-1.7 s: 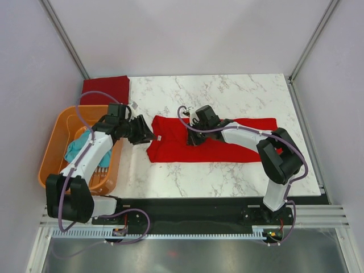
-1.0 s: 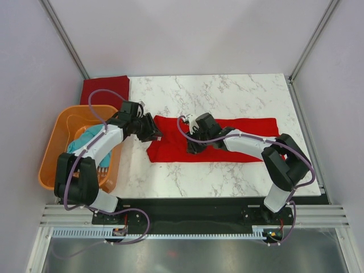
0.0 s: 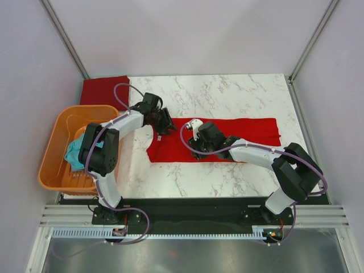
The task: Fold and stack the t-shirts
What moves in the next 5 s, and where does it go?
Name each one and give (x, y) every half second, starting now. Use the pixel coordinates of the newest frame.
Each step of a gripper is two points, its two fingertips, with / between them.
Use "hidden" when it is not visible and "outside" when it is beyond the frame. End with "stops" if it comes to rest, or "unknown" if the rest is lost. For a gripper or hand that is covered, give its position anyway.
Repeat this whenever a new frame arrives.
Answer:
robot's left gripper: (171, 133)/(177, 130) (175, 132)/(175, 132) (170, 140)/(170, 140) (164, 151)/(164, 151) (160, 157)/(160, 157) (159, 157)/(159, 157) (157, 157)/(157, 157) (157, 158)/(157, 158) (158, 145)/(162, 144) (165, 131)/(170, 130) (169, 125)/(173, 124)
robot's right gripper: (192, 155)/(197, 151) (189, 159)/(194, 153) (195, 143)/(202, 138) (234, 126)/(241, 127) (268, 127)/(273, 130) (271, 130)/(276, 133) (275, 131)/(275, 131) (272, 124)/(274, 125) (273, 126)/(274, 127) (273, 129)/(275, 130) (270, 111)/(273, 112)

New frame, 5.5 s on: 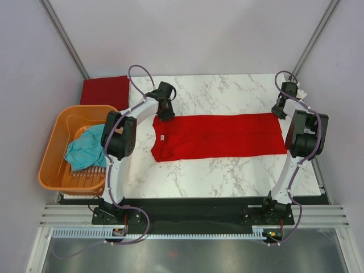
robot's left gripper: (168, 120)/(172, 119) (170, 113)/(175, 111) (164, 118)/(170, 116) (161, 135)/(167, 134) (163, 139)/(169, 138) (162, 148)/(167, 147) (161, 148)/(166, 146) (160, 148)/(165, 146) (160, 150)/(164, 148) (163, 155)/(168, 153) (163, 156)/(168, 154)
robot's right gripper: (277, 115)/(279, 116) (277, 111)/(280, 113) (279, 116)/(280, 117) (276, 130)/(276, 130) (253, 117)/(257, 119) (199, 141)/(204, 143) (188, 152)/(193, 154) (192, 152)/(192, 152) (193, 149)/(193, 149) (198, 153)/(198, 153) (199, 153)/(199, 153)

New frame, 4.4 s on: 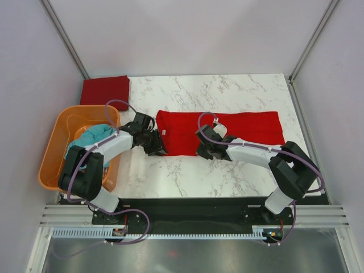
robot's left gripper: (163, 154)/(167, 152) (164, 156)/(168, 154) (165, 157)/(170, 155) (167, 158)/(171, 156) (167, 158)/(169, 158) (169, 156)/(169, 156) (172, 163)/(172, 163) (170, 168)/(170, 168) (170, 170)/(170, 170) (176, 159)/(176, 159) (174, 140)/(174, 140)
robot's right gripper: (198, 153)/(198, 153) (199, 153)/(199, 153) (200, 155)/(200, 155) (201, 157)/(201, 157) (200, 157)/(200, 157) (200, 157)/(200, 157) (200, 155)/(200, 155) (203, 159)/(203, 159) (203, 160)/(203, 160) (204, 154)/(204, 154) (203, 143)/(203, 143)

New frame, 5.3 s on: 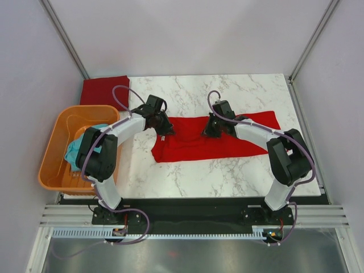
robot's left gripper: (175, 133)/(175, 133) (175, 129)/(175, 129) (172, 127)/(177, 124) (177, 135)/(179, 134) (176, 123)/(179, 122) (172, 126)/(176, 125) (174, 141)/(178, 140) (173, 143)/(177, 142) (168, 122)/(173, 120) (161, 120)/(165, 119) (160, 117)/(163, 115)
robot's right gripper: (202, 135)/(202, 135) (203, 134)/(205, 135) (206, 132)/(208, 133) (201, 139)/(201, 139) (202, 131)/(202, 131) (205, 128)/(205, 128) (205, 139)/(207, 140) (208, 144)/(210, 144) (219, 120)/(220, 121) (237, 119)/(238, 120) (244, 117)/(245, 118)

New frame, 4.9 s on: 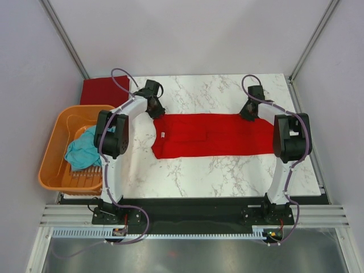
bright red t-shirt: (220, 135) (220, 133) (220, 133) (221, 132) (222, 125) (222, 119) (222, 118) (222, 118) (221, 119) (213, 130) (203, 139)
robot's left gripper: (160, 117)/(162, 116) (164, 111)/(169, 108) (166, 109)/(172, 106) (175, 136)/(178, 135) (174, 124)/(177, 123) (177, 102)/(180, 101) (189, 105)/(193, 103) (239, 134)/(239, 134) (241, 142)/(241, 142) (219, 157)/(219, 157) (188, 165)/(188, 165)
robot's right gripper: (243, 117)/(244, 118) (244, 116)/(246, 117) (244, 107)/(247, 108) (246, 107)/(250, 109) (245, 96)/(249, 98) (246, 82)/(249, 84) (246, 96)/(250, 99) (251, 113)/(252, 114) (252, 111)/(253, 112) (250, 106)/(253, 107) (223, 109)/(230, 111)

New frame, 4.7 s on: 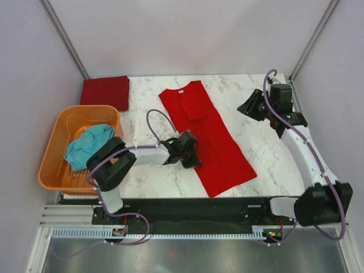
bright red t-shirt: (207, 138) (199, 139) (195, 140) (195, 140) (195, 140) (199, 133) stops
robot's left gripper: (201, 165)/(201, 165) (176, 163)/(176, 163) (174, 160)/(175, 160) (173, 156)/(175, 155) (175, 149)/(177, 149) (171, 153)/(176, 152) (166, 173)/(173, 172) (174, 178)/(181, 177) (178, 181)/(178, 181) (175, 182)/(180, 181) (174, 183)/(180, 182)
robot's right gripper: (238, 109)/(243, 111) (213, 101)/(220, 102) (208, 104)/(214, 105) (210, 99)/(213, 100) (208, 96)/(209, 96) (221, 92)/(221, 92) (223, 116)/(230, 119) (222, 163)/(230, 166) (225, 177)/(231, 179) (224, 180)/(229, 182) (226, 183)/(226, 183)

